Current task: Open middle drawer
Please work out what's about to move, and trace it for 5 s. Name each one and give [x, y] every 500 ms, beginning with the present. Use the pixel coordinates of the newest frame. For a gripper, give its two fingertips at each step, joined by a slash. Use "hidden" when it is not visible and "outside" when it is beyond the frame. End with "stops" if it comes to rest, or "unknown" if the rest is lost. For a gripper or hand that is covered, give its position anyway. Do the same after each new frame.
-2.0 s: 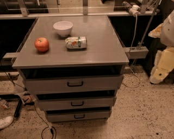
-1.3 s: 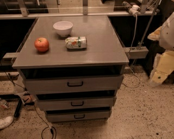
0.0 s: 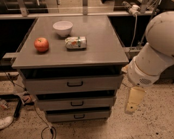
robot gripper: [129, 112]/[122, 70] [115, 120]/[112, 80] [103, 124]/[106, 88] [96, 126]/[102, 93] [92, 125]/[99, 95] [88, 124]/[96, 96] [86, 120]/[94, 95] [85, 121]/[93, 96] [83, 122]/[91, 98] [82, 120]/[91, 98] [82, 118]/[91, 97]

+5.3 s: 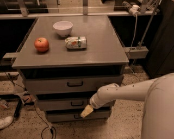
gray drawer with black handle: [77, 102] [77, 102] [77, 102] [77, 102] [77, 102] [77, 102] [77, 103] [77, 105] [77, 106] [77, 108] [76, 108]
robot gripper: [82, 116]/[91, 96] [82, 115]/[91, 96] [82, 114]/[91, 95] [81, 115]/[90, 96] [81, 116]/[90, 97] [81, 116]/[90, 97] [80, 118]/[90, 99] [81, 120]/[90, 100] [82, 124]/[91, 103] [85, 129]/[93, 107] [86, 132]/[94, 109]

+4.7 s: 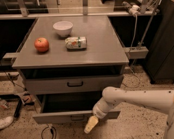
gray drawer with black handle: [77, 108] [76, 108] [77, 108] [77, 108] [77, 108] [77, 109] [77, 112] [77, 114] [77, 116] [77, 117] [77, 117]
robot gripper: [86, 132]/[94, 108] [86, 130]/[93, 107] [83, 126]/[91, 103] [83, 128]/[91, 105] [84, 130]/[92, 108] [86, 132]/[94, 110] [90, 137]/[99, 115] [93, 138]/[102, 119] [96, 138]/[104, 122] [99, 138]/[106, 124] [100, 138]/[107, 124]

